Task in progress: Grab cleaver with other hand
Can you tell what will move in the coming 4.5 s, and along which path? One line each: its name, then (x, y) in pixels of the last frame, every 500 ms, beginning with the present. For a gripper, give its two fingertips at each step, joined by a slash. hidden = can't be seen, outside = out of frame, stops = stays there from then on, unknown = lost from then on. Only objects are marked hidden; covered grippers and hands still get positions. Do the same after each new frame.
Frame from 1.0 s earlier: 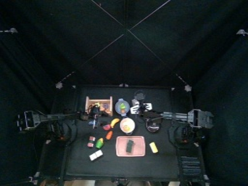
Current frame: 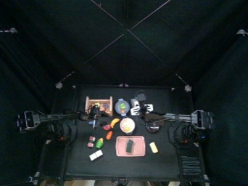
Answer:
toy cleaver: (135, 104) (136, 106) (137, 108) (135, 116) (134, 124) (132, 129) (129, 130) stops
robot's left gripper: (111, 116)/(110, 125) (111, 116)/(110, 125) (111, 116)/(110, 125) (111, 119)/(109, 127) (112, 124)/(110, 133) (116, 127)/(114, 136) (123, 128)/(121, 137) (124, 128)/(122, 136) (124, 130)/(123, 134) (124, 130)/(123, 134)
robot's right gripper: (135, 107)/(138, 106) (136, 109)/(139, 109) (140, 112)/(143, 111) (146, 118)/(148, 116) (145, 127)/(145, 124) (144, 131)/(144, 128) (142, 132)/(142, 129) (142, 133)/(142, 130) stops

